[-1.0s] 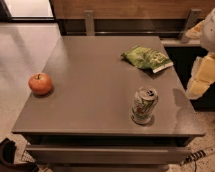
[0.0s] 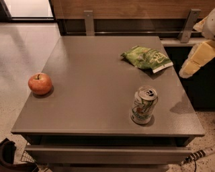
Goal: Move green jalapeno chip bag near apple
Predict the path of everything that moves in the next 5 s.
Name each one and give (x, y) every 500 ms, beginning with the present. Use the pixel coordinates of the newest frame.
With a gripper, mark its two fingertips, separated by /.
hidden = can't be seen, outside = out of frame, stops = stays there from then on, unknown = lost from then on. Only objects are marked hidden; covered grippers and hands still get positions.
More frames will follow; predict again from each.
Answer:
green jalapeno chip bag: (147, 59) (147, 59) (147, 59) (147, 59) (147, 59) (146, 58) (144, 57) (141, 56) (139, 54) stops
robot gripper: (182, 75)/(194, 28) (174, 67)/(194, 28) (162, 61)/(186, 33) (148, 61)/(167, 39) (143, 61)/(161, 41) (139, 65)/(155, 47) (137, 65)/(151, 50) (138, 63)/(146, 53) (138, 60)/(142, 55) stops

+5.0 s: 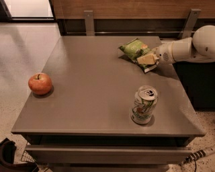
green jalapeno chip bag: (139, 54) (139, 54) (139, 53) (138, 45) (138, 37) (129, 40) (119, 42) (109, 47) (94, 55) (80, 60) (75, 61)
robot gripper: (137, 60)/(142, 55) (138, 60)/(143, 54) (138, 58)/(143, 52) (139, 51)/(143, 45) (140, 43)/(142, 37) (131, 46)/(133, 40) (122, 49)/(124, 43) (111, 54)/(114, 47) (98, 62)/(101, 55) (84, 67)/(86, 60) (80, 68)/(82, 61)

